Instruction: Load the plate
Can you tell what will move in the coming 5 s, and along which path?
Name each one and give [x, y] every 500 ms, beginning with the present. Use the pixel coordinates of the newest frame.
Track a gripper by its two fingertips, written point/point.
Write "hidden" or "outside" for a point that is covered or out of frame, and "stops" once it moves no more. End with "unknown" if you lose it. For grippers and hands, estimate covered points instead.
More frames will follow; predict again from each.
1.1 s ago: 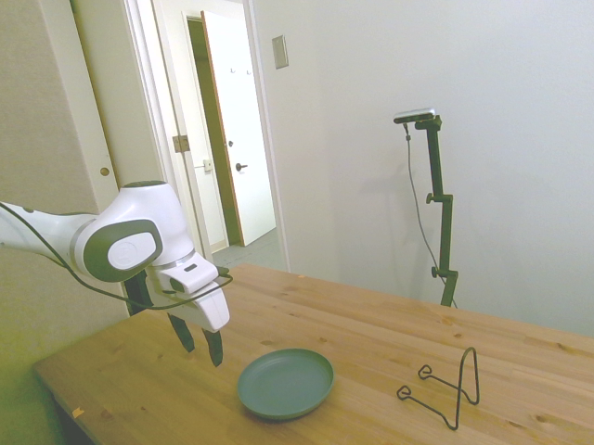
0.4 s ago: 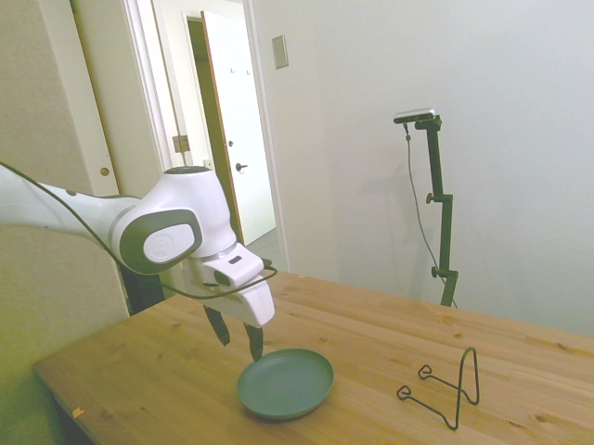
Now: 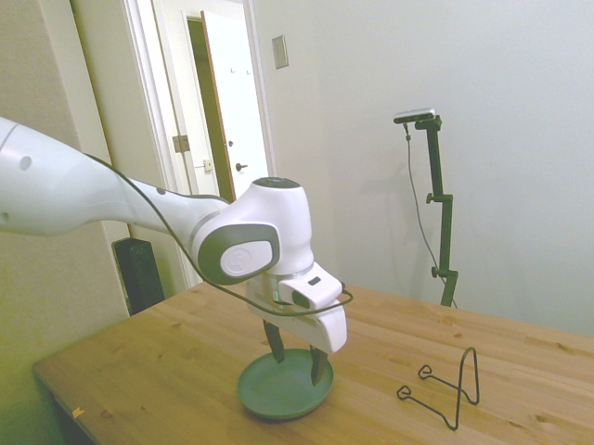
green plate: [286, 384] [286, 384] [286, 384] [286, 384] [284, 384] [280, 382] [278, 377] [302, 344] [367, 320] [420, 305] [430, 295]
gripper: [309, 376]/[277, 356] [333, 385]/[299, 360] [333, 401]/[299, 373] [322, 407]/[290, 379] [318, 406]/[294, 386] [314, 408]/[303, 398] [308, 389]/[307, 389] [325, 345]/[325, 345] [392, 303]/[392, 303] [454, 285]/[454, 285] [456, 261]/[456, 261]

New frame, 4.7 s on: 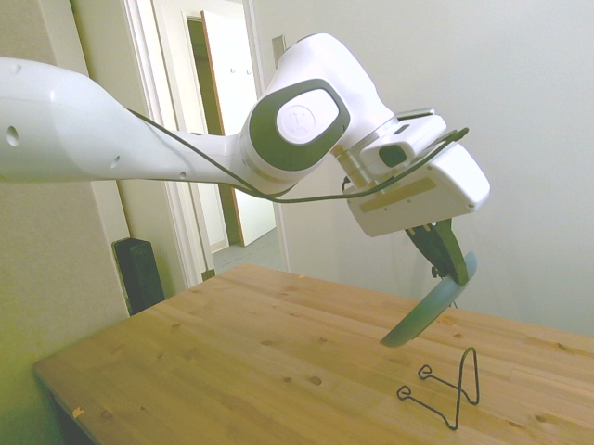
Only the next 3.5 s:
green plate: [430, 299] [431, 293] [433, 307] [444, 316] [446, 329] [447, 342] [446, 352] [443, 358]
gripper: [457, 280]/[457, 280] [448, 262]/[448, 262] [442, 288]/[442, 288] [449, 286]/[449, 286] [454, 300]/[454, 300] [450, 313]/[450, 313] [448, 322]/[448, 322] [452, 304]/[444, 310]

